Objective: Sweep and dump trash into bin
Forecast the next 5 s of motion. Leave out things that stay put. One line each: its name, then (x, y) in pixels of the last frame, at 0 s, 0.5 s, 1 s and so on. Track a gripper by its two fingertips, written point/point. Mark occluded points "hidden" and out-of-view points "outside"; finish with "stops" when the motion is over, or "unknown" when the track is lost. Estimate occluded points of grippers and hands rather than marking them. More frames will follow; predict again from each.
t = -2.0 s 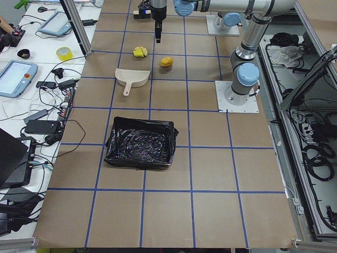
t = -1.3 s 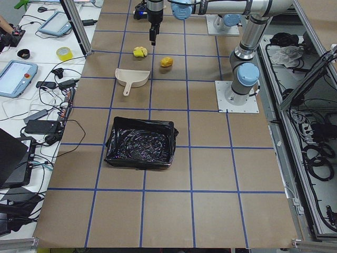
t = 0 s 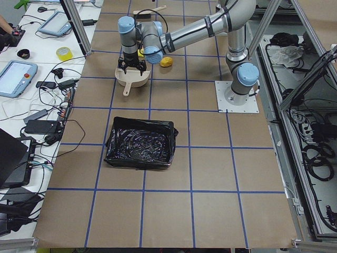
hand brush with black bristles: (146, 13) (146, 13) (146, 13) (146, 13) (146, 14) (147, 15) (147, 20) (146, 24) (146, 31) (145, 40) (144, 48)
robot's left gripper: (127, 73)/(142, 75) (120, 83)/(134, 85) (121, 86)/(135, 87) (124, 90)/(137, 89) (127, 90)/(140, 89) (127, 90)/(140, 88) (128, 89)/(140, 88) (132, 89)/(135, 89) stops
robot's right gripper: (154, 3)/outside (154, 9)/(151, 3) (156, 12)/(153, 6) (158, 14)/(155, 9) (159, 15)/(157, 11) (159, 14)/(159, 13) (160, 13)/(159, 11) (159, 23)/(159, 21) (160, 33)/(160, 31) (158, 42)/(158, 40) (154, 50)/(155, 48)

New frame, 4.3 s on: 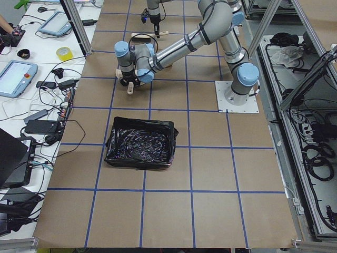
beige dustpan: (132, 77) (132, 77) (132, 77) (132, 77) (133, 77) (134, 77) (143, 77) (152, 77) (160, 77) stops
hand brush with black bristles: (146, 37) (144, 46) (142, 54) (141, 60) (140, 57) (139, 53) (147, 51) (159, 51) (170, 52) (169, 54) (166, 57)
yellow sponge piece: hidden hidden hidden (134, 69) hidden hidden hidden hidden (165, 74) stops
robot's left gripper: (133, 88)/(134, 88) (132, 88)/(134, 88) (132, 88)/(134, 88) (132, 89)/(134, 88) (132, 88)/(134, 88) (134, 88)/(135, 88) (145, 89)/(146, 89) (157, 87)/(159, 87) (160, 87)/(162, 87) stops
robot's right gripper: (159, 39)/(159, 37) (155, 48)/(156, 46) (153, 57)/(154, 54) (153, 66)/(154, 64) (152, 70)/(153, 68) (151, 59)/(152, 57) (153, 46)/(154, 44) (169, 44)/(170, 42) (180, 50)/(180, 48) (179, 54)/(180, 52) (178, 62)/(178, 60)

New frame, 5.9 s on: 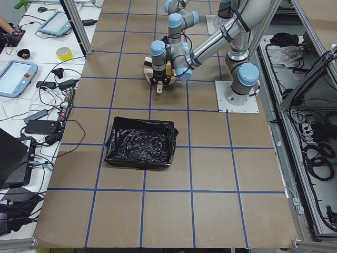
beige dustpan: (160, 77) (156, 77) (151, 74) (145, 70) (140, 69) (134, 77) (138, 104) (143, 132) (145, 146) (145, 141) (144, 137)
hand brush with black bristles: (159, 62) (159, 60) (153, 42) (147, 21) (142, 7) (140, 3) (140, 6) (141, 9) stops
yellow sponge piece: (164, 74) hidden hidden hidden hidden (133, 86) (139, 109) (146, 133) (151, 149) (153, 152) (156, 156)
pale crescent-shaped food piece: hidden hidden hidden hidden hidden (133, 82) (139, 106) (145, 132) (148, 147) (147, 148) (145, 150)
orange potato-shaped lump: (165, 70) (165, 72) hidden hidden hidden (142, 66) (147, 92) (152, 119) (155, 135) hidden hidden
robot's left gripper: (160, 88)/(161, 88) (157, 89)/(159, 89) (155, 88)/(156, 88) (151, 85)/(153, 84) (146, 80)/(147, 79) (145, 94)/(146, 93) (152, 122)/(154, 121) (165, 149)/(166, 148) (167, 159)/(169, 158) (156, 159)/(158, 158) (151, 157)/(154, 156)
robot's right gripper: (174, 69)/(175, 67) (174, 67)/(174, 65) (169, 54)/(170, 52) (161, 24)/(161, 22) (155, 9)/(155, 7) (153, 5)/(154, 3) (151, 9)/(151, 8) (152, 11)/(153, 10) stops

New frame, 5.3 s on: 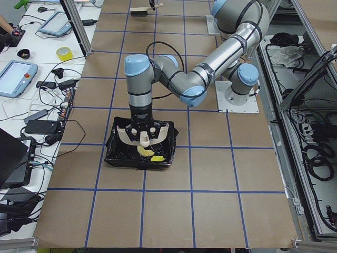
beige dustpan: (143, 134) (137, 109) (131, 83) (129, 77) stops
robot's left gripper: (144, 147)/(146, 147) (131, 112)/(133, 112) (130, 91)/(131, 92) (127, 90)/(128, 90) (128, 90)/(129, 90) (125, 90)/(131, 90) (120, 77)/(134, 77) (126, 57)/(139, 54) (138, 48)/(149, 41) (155, 35)/(162, 25) (163, 35)/(167, 24)
robot's right gripper: (155, 12)/(155, 10) (155, 13)/(155, 11) (155, 13)/(155, 10) (155, 14)/(155, 10) (155, 13)/(155, 9) (153, 2)/outside outside outside outside stops

